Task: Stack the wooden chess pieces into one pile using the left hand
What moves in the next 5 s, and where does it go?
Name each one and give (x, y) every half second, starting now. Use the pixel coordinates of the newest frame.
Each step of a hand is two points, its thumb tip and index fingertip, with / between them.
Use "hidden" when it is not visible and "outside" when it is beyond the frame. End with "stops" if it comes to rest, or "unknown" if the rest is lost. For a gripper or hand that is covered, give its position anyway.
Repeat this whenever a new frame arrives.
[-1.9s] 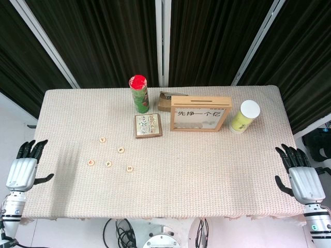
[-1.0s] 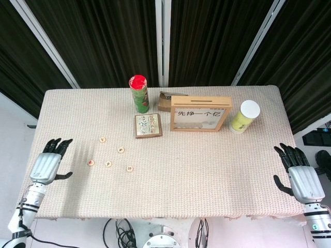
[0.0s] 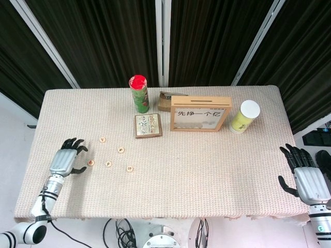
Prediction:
round wooden chess piece with red character: (91, 163) (91, 163) (91, 163) (91, 163) (90, 162) (95, 159) (104, 159) (108, 163) stops
left robot hand: (86, 168)/(87, 151) (89, 167)/(91, 154) (90, 167)/(90, 157) (91, 166)/(91, 158) (90, 166)/(91, 158) (95, 163)/(96, 155) (103, 163)/(105, 155) (107, 167)/(109, 160) (107, 167)/(108, 160) (107, 167)/(109, 159) (105, 161)/(108, 150)

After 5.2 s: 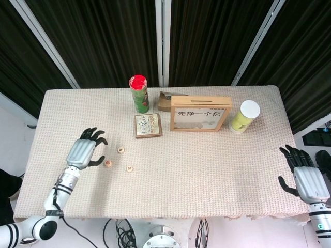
round wooden chess piece with red character: (102, 140) (102, 140) (102, 140) (102, 140) (103, 140) (103, 139) (104, 144) (108, 155) (113, 162) (108, 163) (107, 163)
left robot hand: (103, 157)/(107, 144) (99, 146)/(100, 131) (101, 147)/(101, 133) (101, 145)/(101, 134) (102, 144)/(102, 135) (103, 143)/(103, 136) (104, 148)/(105, 141) (107, 159)/(109, 151) (112, 166)/(114, 158) (107, 167)/(108, 160) (106, 166)/(107, 159)

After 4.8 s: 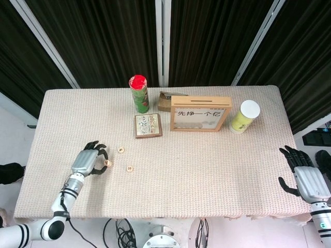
left robot hand: (106, 166)/(107, 159) (106, 166)/(107, 159) (106, 167)/(108, 159) (107, 165)/(109, 153) (111, 153)/(112, 141) (115, 150)/(116, 138) (118, 153)/(120, 141) (120, 154)/(121, 145) (121, 154)/(122, 146) (121, 153)/(121, 145) (118, 152)/(118, 145)

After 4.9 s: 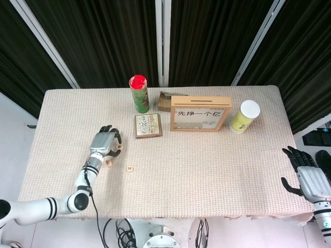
round wooden chess piece with dark character: (119, 147) (110, 156) (108, 159) (105, 162) (106, 162) (107, 162) (107, 162) (107, 162) hidden hidden (107, 162)
left robot hand: (119, 150)/(120, 143) (110, 160)/(111, 152) (108, 163)/(108, 155) (105, 166)/(106, 158) (106, 166)/(106, 158) (107, 166)/(108, 159) (107, 166)/(108, 158) (109, 166)/(111, 155) (121, 171)/(125, 159) (127, 174)/(130, 163) (129, 174)/(132, 163)

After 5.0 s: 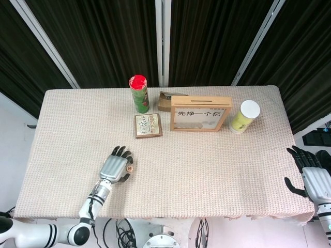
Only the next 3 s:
round wooden chess piece with red character: (130, 169) (129, 169) (127, 168) (119, 165) (108, 162) stops
left robot hand: (129, 174)/(132, 163) (129, 173)/(131, 165) (127, 172)/(129, 164) (120, 169)/(121, 161) (109, 166)/(110, 159) stops

